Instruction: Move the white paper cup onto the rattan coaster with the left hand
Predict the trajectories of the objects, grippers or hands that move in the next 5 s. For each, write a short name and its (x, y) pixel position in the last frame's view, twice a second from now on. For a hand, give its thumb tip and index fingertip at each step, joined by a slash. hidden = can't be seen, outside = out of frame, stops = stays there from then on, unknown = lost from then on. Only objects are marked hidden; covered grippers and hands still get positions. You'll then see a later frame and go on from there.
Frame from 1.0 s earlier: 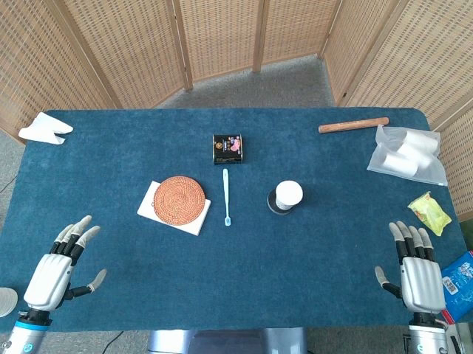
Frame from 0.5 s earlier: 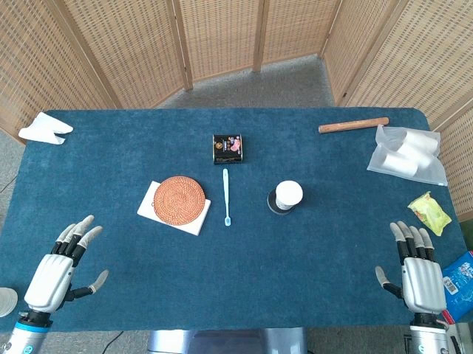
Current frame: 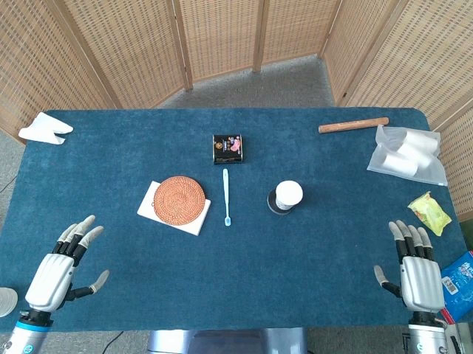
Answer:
white paper cup: (288, 195) (288, 195) (288, 195) (288, 195) (288, 195) (288, 195) (290, 196) (290, 198) (277, 192) (231, 187) (171, 190)
left robot hand: (107, 271)/(102, 228) (120, 259)/(117, 215) (162, 241)/(166, 196) (212, 225)/(221, 183) (256, 218)/(270, 180) (275, 215)/(292, 179) (285, 212)/(302, 179) (286, 207)/(301, 184) (274, 199)/(287, 178) (229, 194)/(241, 174) (169, 198)/(179, 176)
right robot hand: (376, 267)/(391, 223) (380, 267)/(395, 223) (390, 269)/(408, 226) (397, 271)/(417, 228) (406, 275)/(429, 233) (414, 279)/(439, 237) (424, 281)/(452, 241) (426, 282)/(455, 242) (421, 280)/(448, 239) (405, 273)/(426, 231) (391, 268)/(408, 224)

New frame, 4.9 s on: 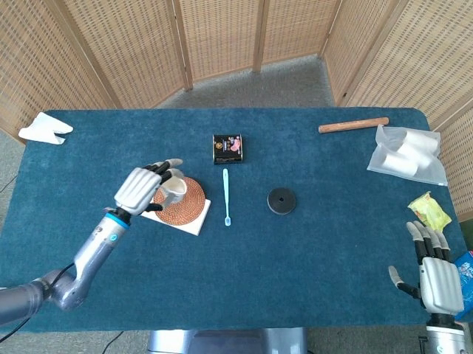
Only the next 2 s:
white paper cup: (174, 190) (159, 194) (168, 194) stops
left robot hand: (171, 197)/(183, 176) (157, 201)/(166, 179) (167, 204)/(176, 179) (170, 206)/(180, 173) (152, 201)/(158, 163)
right robot hand: (391, 268)/(409, 223) (389, 268)/(406, 225) (394, 270)/(412, 227) (395, 270)/(413, 227) (405, 262)/(426, 219)

